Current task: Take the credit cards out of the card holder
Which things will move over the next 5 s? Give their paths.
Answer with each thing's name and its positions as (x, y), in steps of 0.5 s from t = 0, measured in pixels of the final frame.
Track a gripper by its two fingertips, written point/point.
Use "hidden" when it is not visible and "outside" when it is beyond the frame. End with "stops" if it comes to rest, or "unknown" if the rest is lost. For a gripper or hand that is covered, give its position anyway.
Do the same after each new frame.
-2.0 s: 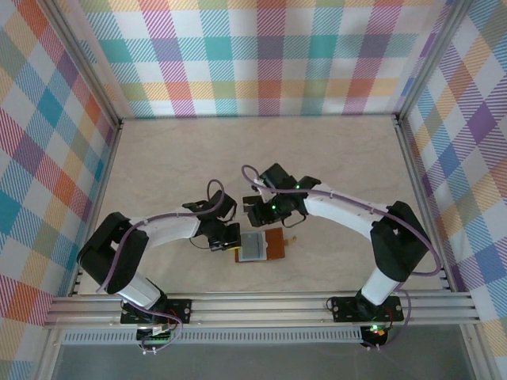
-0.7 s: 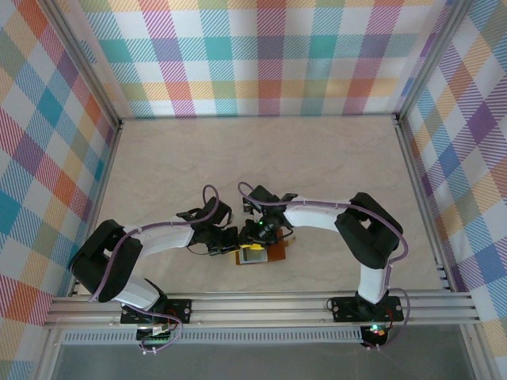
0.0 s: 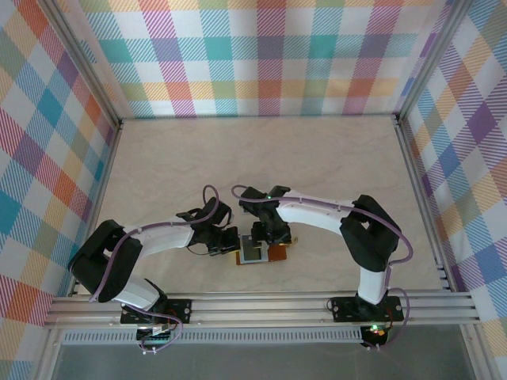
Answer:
robot's left gripper: (241, 248)/(241, 248) (241, 249)/(241, 249) (249, 241)/(249, 241) (248, 247)/(249, 247) (247, 247)/(248, 247) (244, 246)/(244, 246) (244, 243)/(244, 243) (246, 246)/(246, 246) stops
robot's right gripper: (259, 241)/(278, 239) (276, 247)/(293, 242) (265, 235)/(280, 233) (256, 237)/(261, 237) (254, 239)/(258, 240) (256, 236)/(262, 237) (258, 236)/(264, 236) (259, 238)/(266, 239) stops

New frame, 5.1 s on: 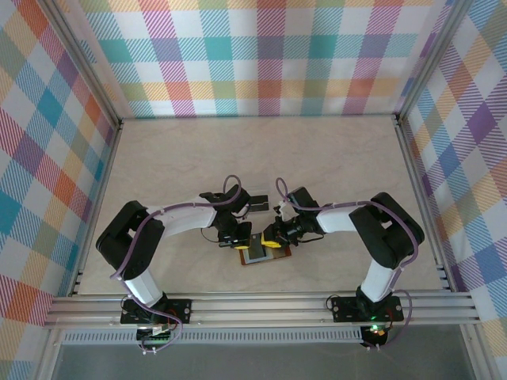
black credit card: (257, 245) (260, 245) (269, 246) (272, 245) (269, 238) (263, 219) (254, 194) (255, 197) stops
robot's left gripper: (248, 248)/(248, 248) (248, 247)/(248, 247) (248, 247)/(248, 247) (246, 247)/(246, 247) (245, 247)/(246, 247) (234, 239)/(239, 239) (216, 230)/(222, 228) (217, 229)/(223, 228) (217, 230)/(224, 229) (232, 231)/(232, 231) (236, 244)/(236, 244)
robot's right gripper: (261, 239)/(263, 240) (268, 236)/(269, 236) (279, 238)/(280, 238) (276, 237)/(276, 237) (270, 237)/(270, 237) (266, 212)/(266, 212) (254, 187)/(254, 187) (258, 189)/(258, 188) (257, 197)/(256, 189) (253, 181)/(256, 171) (255, 206)/(261, 204)

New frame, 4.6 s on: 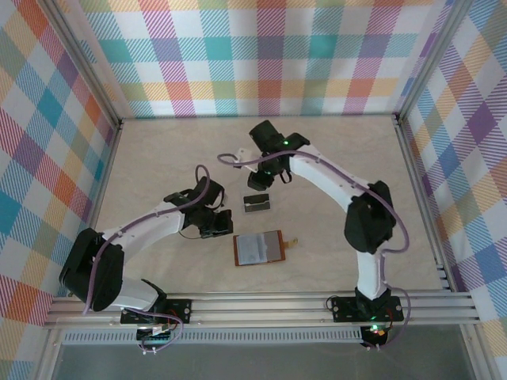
robot's left gripper: (232, 231)/(232, 231) (236, 244)/(236, 244) (239, 249)/(239, 249) (239, 250)/(239, 250) (238, 250)/(239, 250) (239, 250)/(239, 250) (239, 250)/(239, 250) (236, 249)/(236, 249) (240, 243)/(241, 243) (238, 250)/(238, 250) (238, 250)/(239, 250)
robot's right gripper: (253, 180)/(256, 171) (255, 207)/(261, 205) (252, 228)/(258, 228) (244, 246)/(249, 247) (245, 246)/(253, 246) (249, 246)/(264, 244) (261, 243)/(276, 240) (271, 242)/(284, 241) (270, 245)/(280, 245) (254, 239)/(262, 239) (244, 242)/(249, 242)

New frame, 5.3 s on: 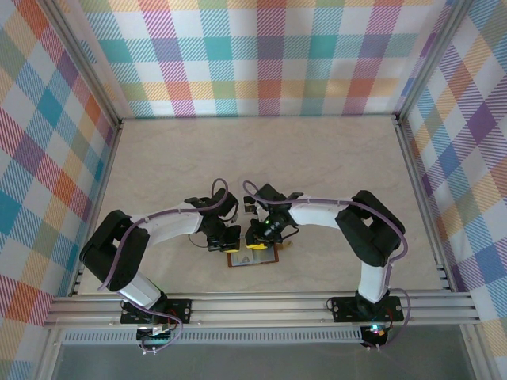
white patterned credit card: (243, 250) (243, 250) (243, 250) (244, 250) (244, 250) (244, 250) (245, 250) (250, 249) (254, 248) (258, 247) (261, 246)
robot's right gripper: (247, 242)/(252, 243) (245, 241)/(250, 241) (246, 244)/(251, 245) (251, 243)/(255, 244) (249, 241)/(253, 242) (249, 245)/(254, 245) (248, 245)/(251, 246) (257, 242)/(258, 242) (267, 239)/(268, 239) (261, 240)/(263, 240) (260, 238)/(260, 238)

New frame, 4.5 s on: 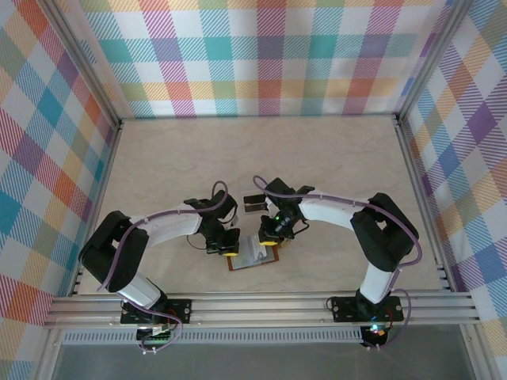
white patterned credit card: (258, 247) (261, 246) (263, 246) (266, 219) (264, 196) (259, 190) stops
robot's left gripper: (238, 254)/(238, 254) (236, 253)/(236, 253) (232, 247)/(233, 247) (236, 252)/(236, 252) (231, 249)/(232, 249) (220, 246)/(220, 246) stops
robot's right gripper: (260, 240)/(263, 240) (260, 238)/(260, 238) (265, 237)/(266, 237) (268, 214)/(269, 214) (267, 187)/(267, 186) (258, 175)/(258, 175) (258, 185)/(258, 185) (259, 186)/(259, 186) (259, 191)/(259, 185) (254, 175)/(255, 167) (255, 178)/(256, 170)

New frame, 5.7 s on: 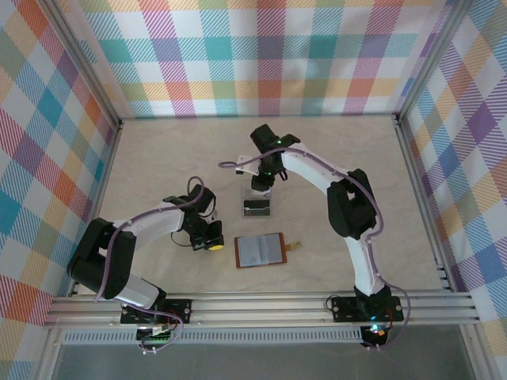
pale pinkish credit card: hidden hidden hidden hidden hidden (255, 251) (253, 252) (252, 252) (250, 251) (247, 251) (245, 250)
robot's left gripper: (223, 246)/(223, 246) (234, 246)/(235, 246) (240, 250)/(240, 250) (242, 251)/(242, 251) (242, 251)/(242, 251) (242, 251)/(242, 251) (239, 252)/(239, 252) (237, 249)/(238, 249) (240, 245)/(240, 245) (237, 247)/(237, 247) (237, 250)/(237, 250)
robot's right gripper: (256, 183)/(257, 174) (260, 180)/(266, 174) (253, 217)/(258, 217) (247, 245)/(248, 245) (246, 249)/(254, 249) (265, 248)/(278, 246) (277, 247)/(289, 245) (276, 248)/(286, 248) (273, 249)/(282, 249) (266, 247)/(277, 246) (250, 236)/(257, 236)

